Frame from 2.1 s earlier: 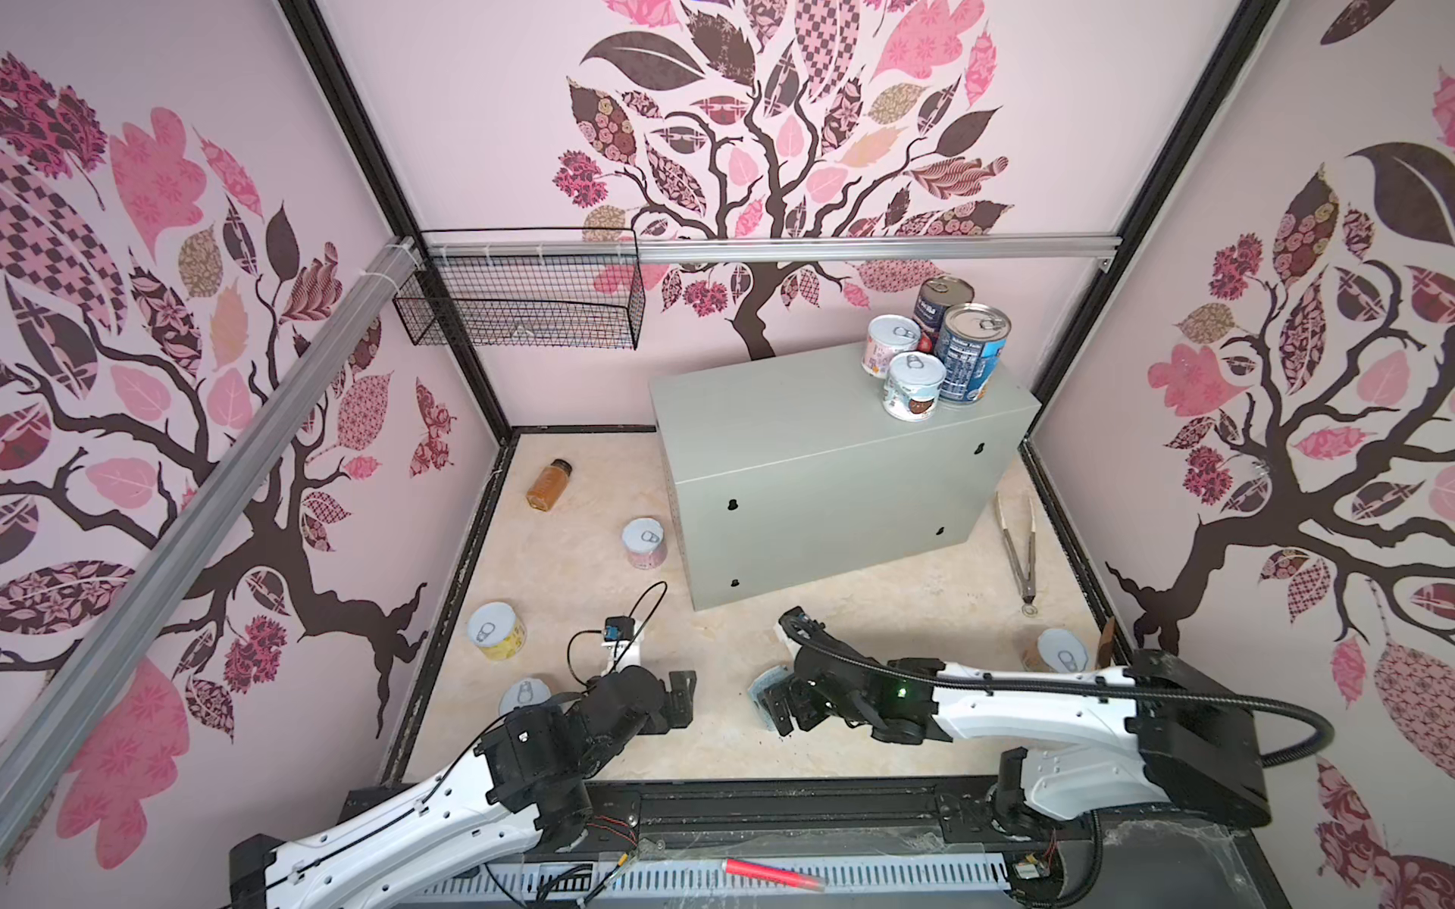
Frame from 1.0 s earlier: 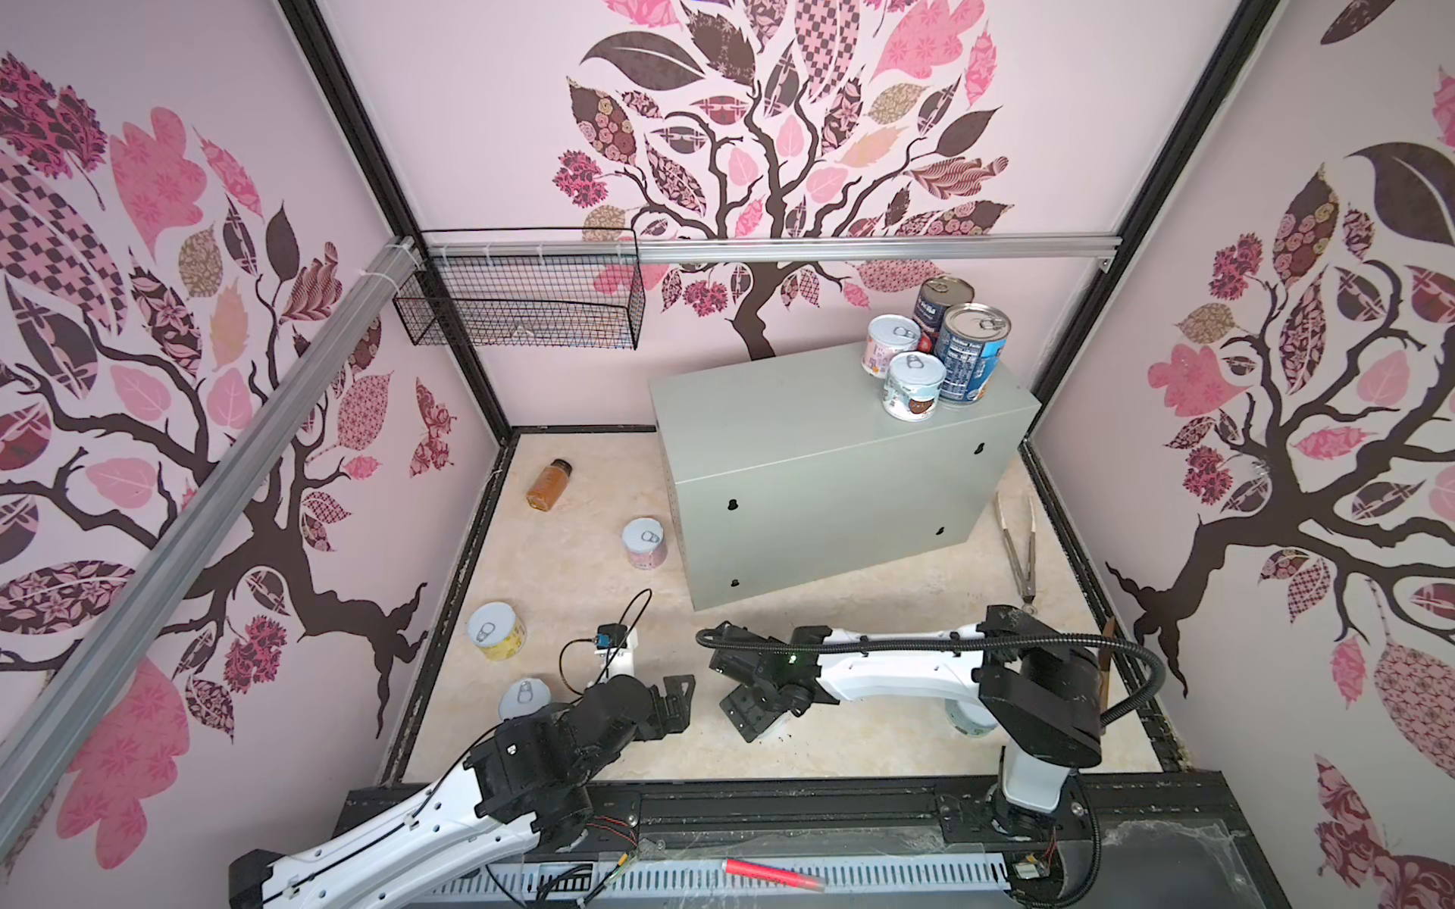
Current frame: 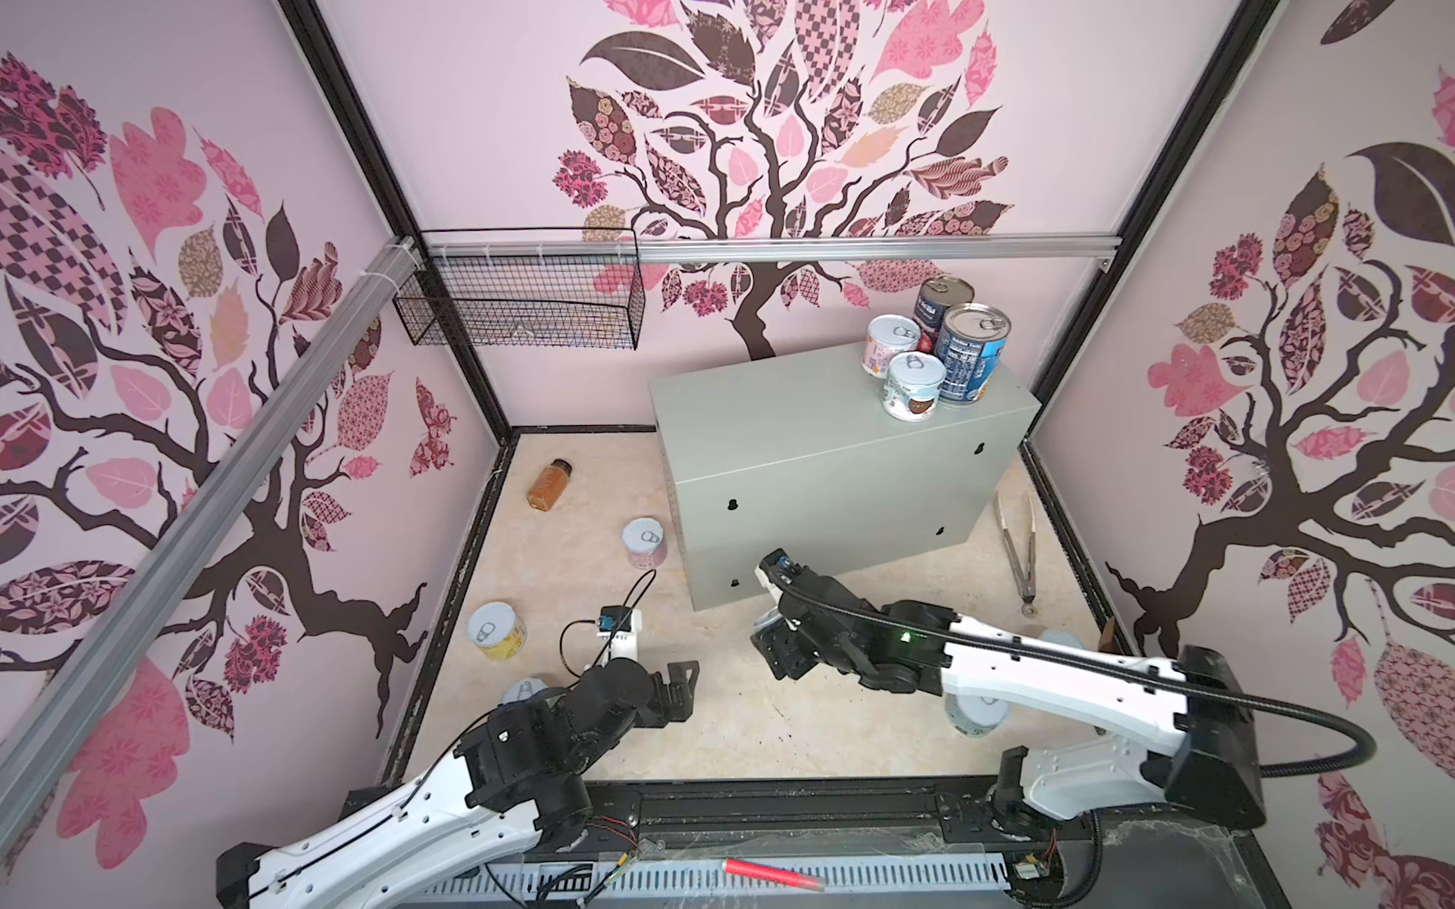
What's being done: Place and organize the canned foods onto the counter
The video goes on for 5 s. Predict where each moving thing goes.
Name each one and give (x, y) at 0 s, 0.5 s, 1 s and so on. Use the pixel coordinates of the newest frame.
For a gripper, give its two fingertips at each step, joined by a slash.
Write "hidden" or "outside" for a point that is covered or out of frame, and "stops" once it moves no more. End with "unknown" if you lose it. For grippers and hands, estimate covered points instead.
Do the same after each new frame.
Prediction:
light teal can: (778, 639) (812, 552) (821, 407) (793, 368) (786, 370) stops
robot's left gripper: (640, 669)/(698, 670) (633, 623)/(694, 629) (619, 608)/(682, 618) (627, 601)/(690, 610) (630, 607)/(691, 619) (625, 603)/(687, 617) (611, 572)/(679, 587) (620, 501)/(692, 519) (682, 432)/(726, 438) (727, 399)/(765, 410) (720, 367)/(763, 381)
robot's right gripper: (755, 638)/(794, 610) (786, 551)/(834, 524) (790, 398)/(848, 383) (769, 356)/(820, 345) (758, 360)/(806, 348) (750, 360)/(795, 348) (741, 366)/(797, 350) (749, 332)/(812, 315) (834, 366)/(895, 351) (890, 486)/(940, 473) (868, 543)/(912, 526)

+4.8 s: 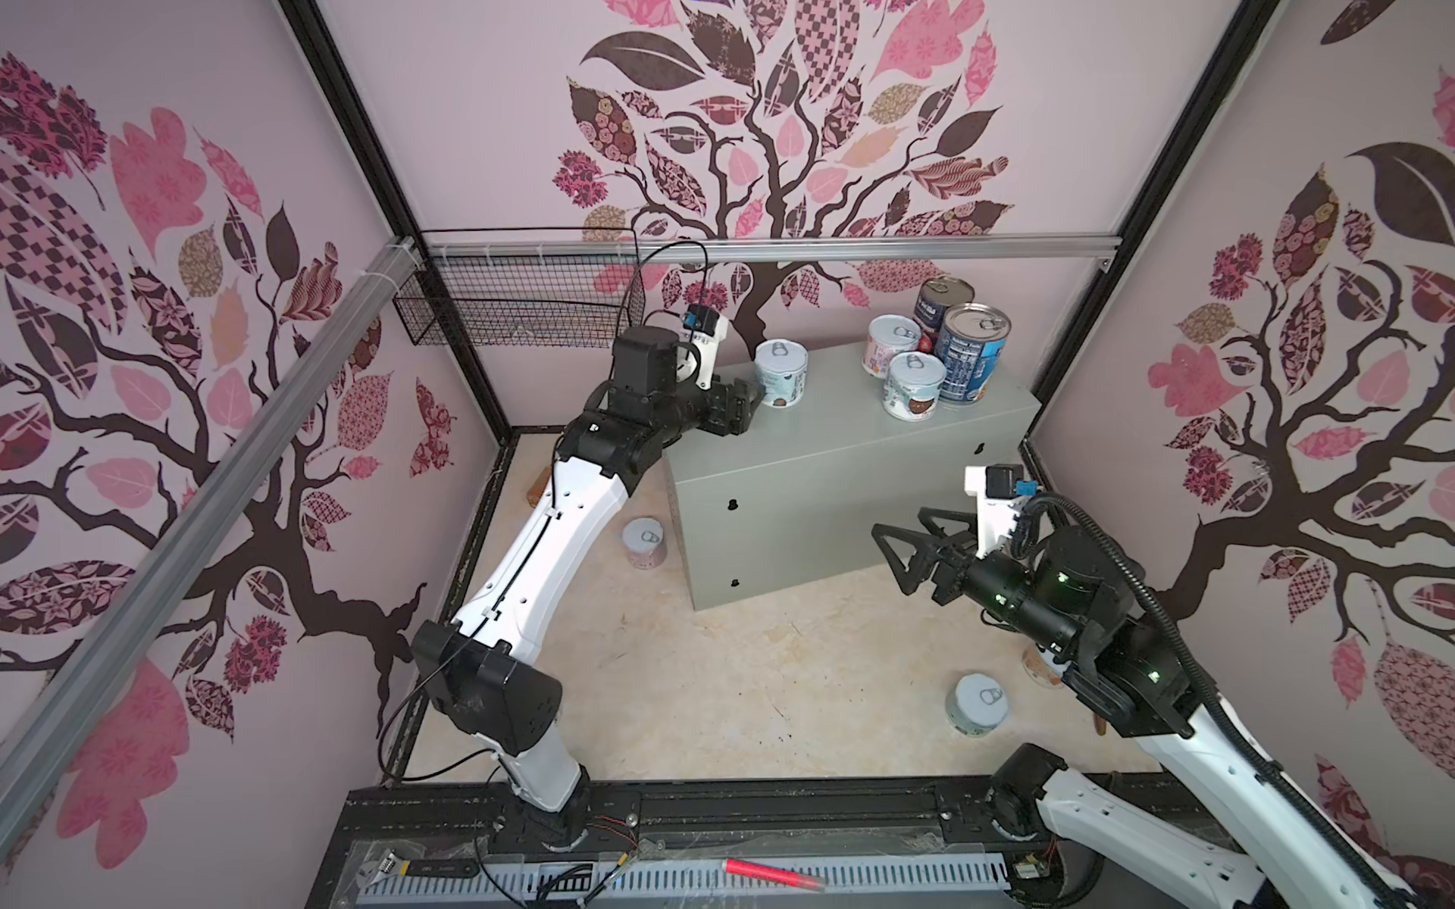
light teal can: (780, 373) (780, 373) (784, 373) (807, 369) (830, 363) (836, 358) stops
robot's left gripper: (720, 379)/(762, 390) (739, 368)/(778, 387) (755, 373)/(787, 391) (789, 372)/(815, 390) (797, 362)/(826, 377) (801, 355)/(831, 367) (813, 357)/(839, 369) (806, 355)/(843, 371) (761, 362)/(811, 380) (710, 429)/(764, 433) (664, 517)/(721, 519)
robot's right gripper: (874, 527)/(919, 512) (863, 554)/(905, 535) (861, 558)/(901, 538) (862, 560)/(902, 540) (865, 563)/(906, 541) (865, 566)/(906, 544) (861, 566)/(903, 545) (861, 566)/(904, 546) (883, 564)/(937, 557) (917, 585)/(981, 602) (944, 612)/(1007, 645)

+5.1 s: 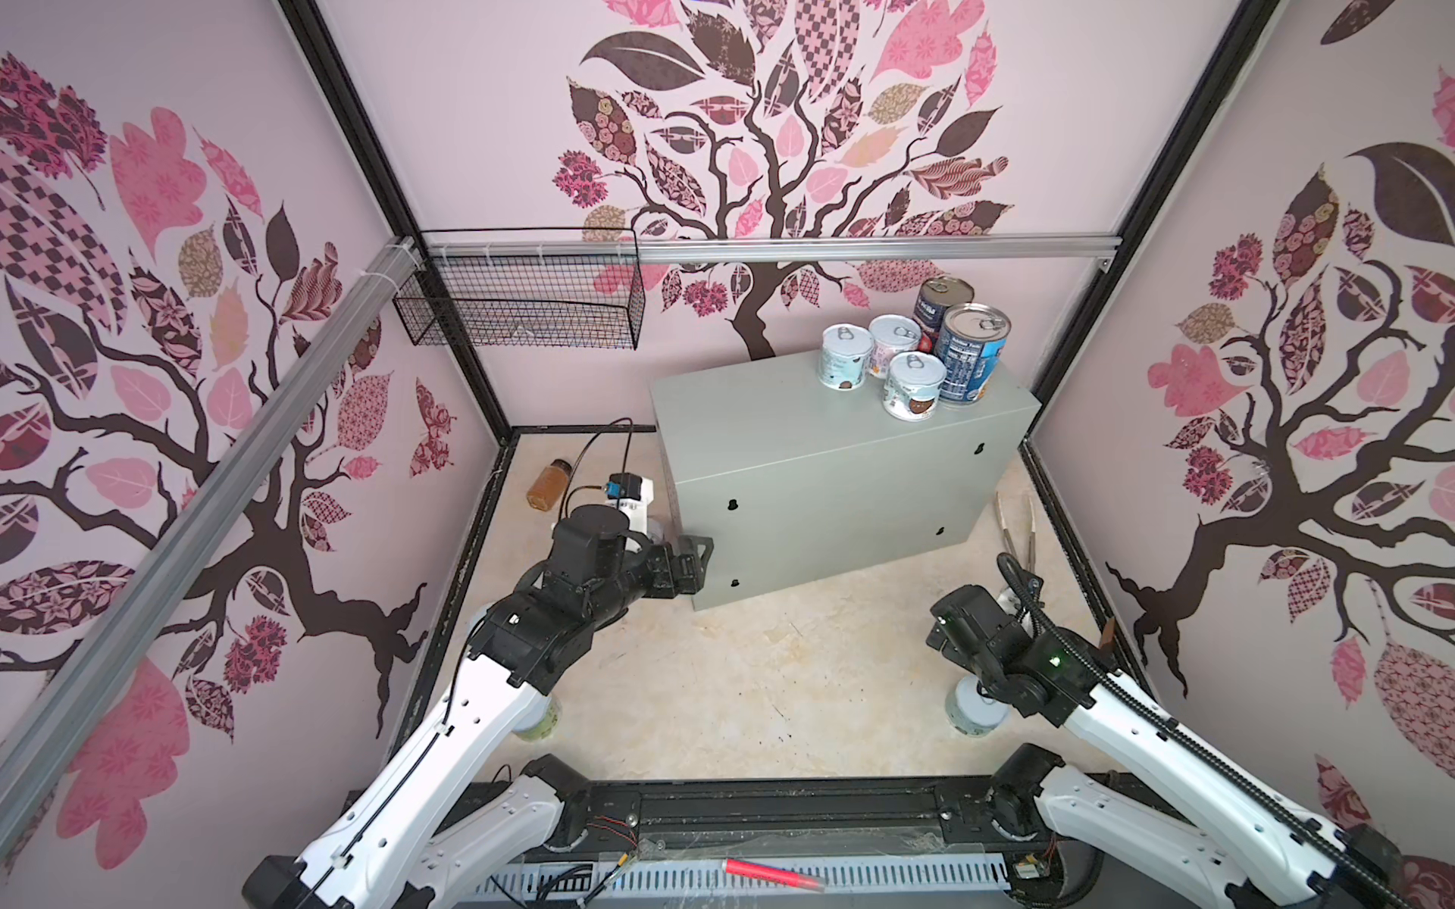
light teal can: (975, 704) (975, 704) (975, 704) (961, 699) (921, 684) (873, 670) (864, 668) (860, 668) (858, 670) (857, 670) (851, 658)
robot's left gripper: (656, 543)/(713, 544) (615, 607)/(673, 599) stops
robot's right gripper: (947, 620)/(1009, 654) (950, 651)/(1010, 689) (961, 655)/(1021, 697) (944, 666)/(1002, 707) (894, 657)/(951, 686) (835, 653)/(891, 663) (834, 669)/(886, 668) (834, 669)/(884, 659) (833, 670)/(881, 657) (834, 677)/(876, 663) (827, 674)/(869, 658)

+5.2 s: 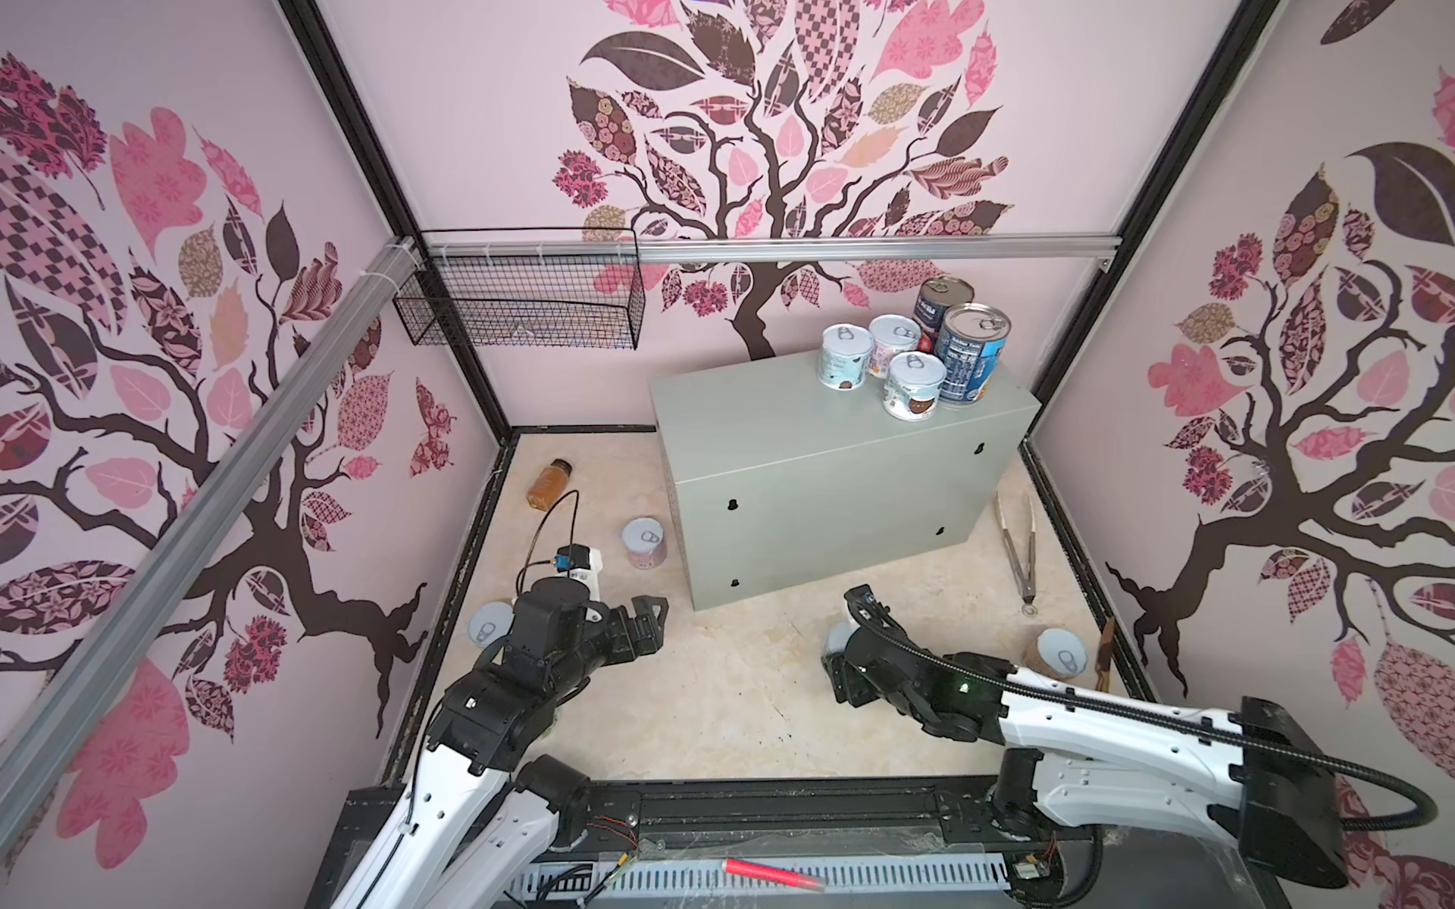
light teal can: (848, 652) (850, 602) (836, 529) (838, 469) (842, 421) (840, 398) (841, 395) hidden (841, 398) stops
robot's left gripper: (611, 616)/(667, 606) (602, 612)/(661, 609) (585, 577)/(650, 583) (596, 554)/(661, 560) (599, 548)/(664, 554) (593, 569)/(657, 572) (596, 568)/(659, 572) (594, 567)/(658, 570) (590, 524)/(654, 526) (637, 472)/(692, 476) (690, 434)/(739, 438)
robot's right gripper: (824, 661)/(866, 644) (824, 612)/(870, 594) (810, 542)/(861, 518) (806, 483)/(859, 462) (814, 432)/(867, 416) (813, 410)/(864, 398) (816, 401)/(868, 390) (803, 396)/(866, 382) (822, 379)/(890, 364) (868, 409)/(937, 397) (890, 494)/(946, 479)

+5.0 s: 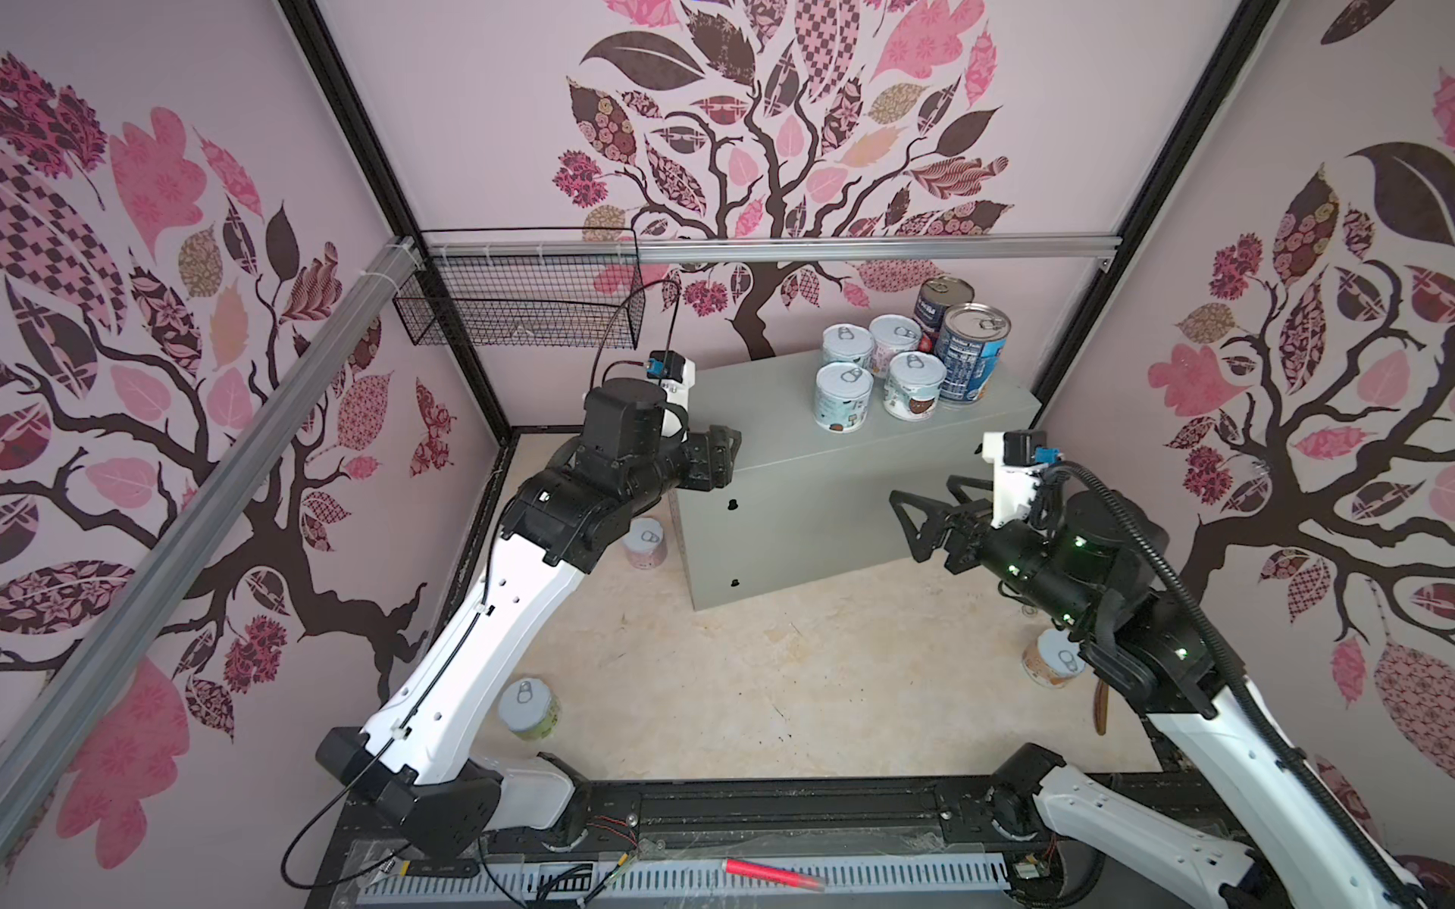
robot's left gripper: (690, 434)/(739, 438) (738, 428)/(780, 434) (781, 402)/(811, 406) (807, 412)/(834, 417) (826, 405)/(853, 412) (840, 414)/(866, 422) (808, 386)/(834, 391) (808, 389)/(832, 393) (806, 389)/(832, 394) (772, 377)/(812, 384) (665, 417)/(721, 419)
robot's right gripper: (890, 494)/(946, 479) (848, 572)/(892, 559) (838, 608)/(877, 595) (837, 610)/(875, 596) (837, 615)/(873, 600) (836, 615)/(873, 601) (836, 616)/(872, 601) (836, 616)/(872, 602) (836, 616)/(872, 602) (834, 619)/(871, 606) (818, 643)/(857, 628)

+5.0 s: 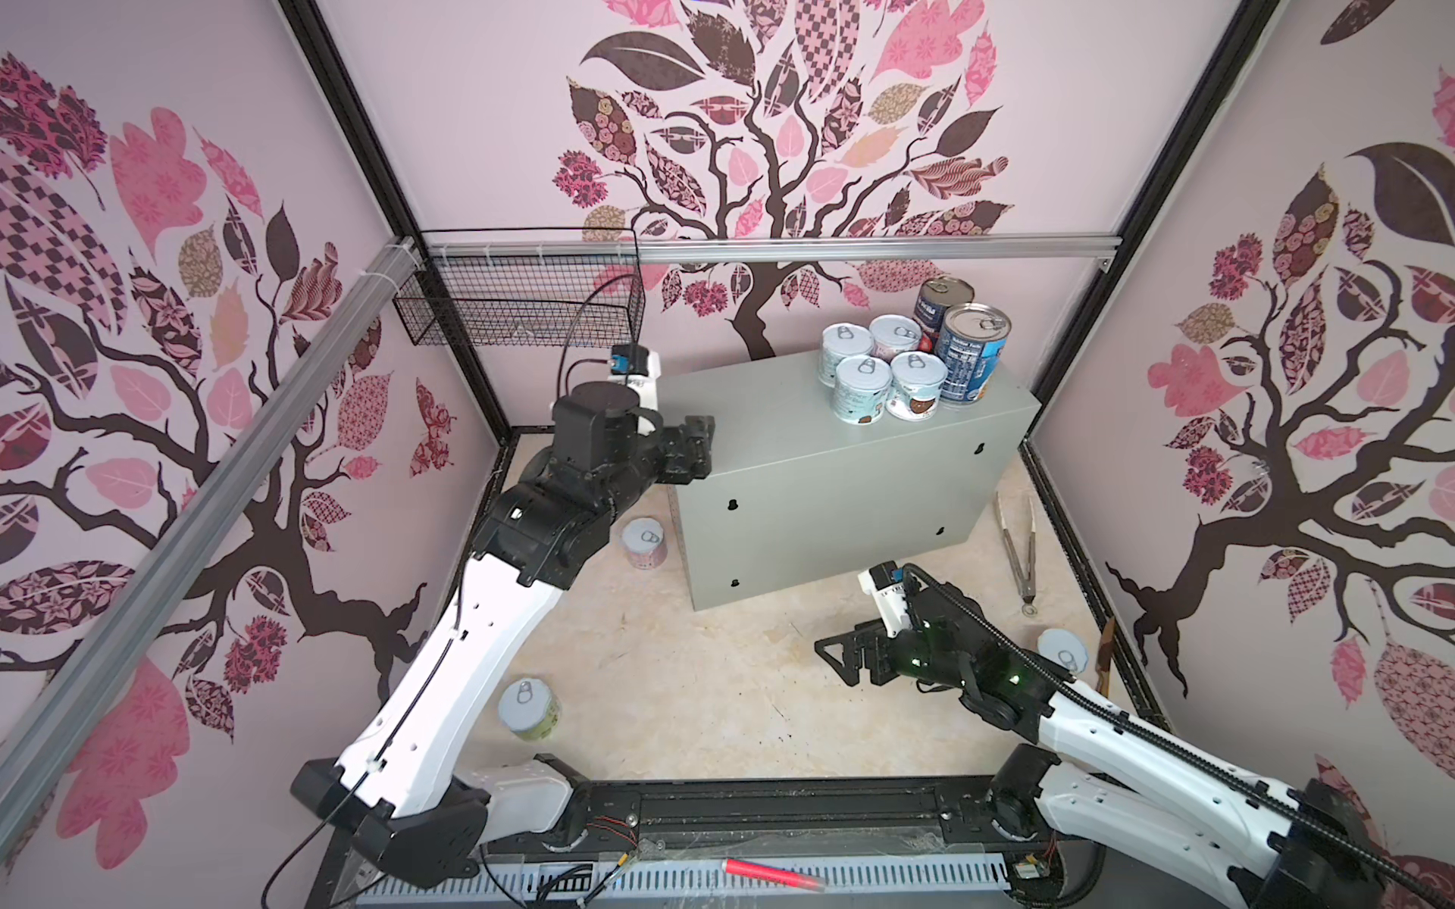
robot's left gripper: (655, 421)/(712, 422) (561, 494)/(622, 473) (578, 524)/(632, 498) (604, 545)/(653, 522) (617, 539)/(664, 517) (615, 542)/(663, 524) (603, 540)/(651, 525) (601, 553)/(649, 536) (601, 550)/(645, 532) (608, 547)/(643, 532) (601, 537)/(638, 523)
robot's right gripper: (816, 644)/(856, 629) (805, 645)/(845, 633) (794, 642)/(832, 629) (794, 644)/(832, 630) (795, 651)/(833, 636) stops

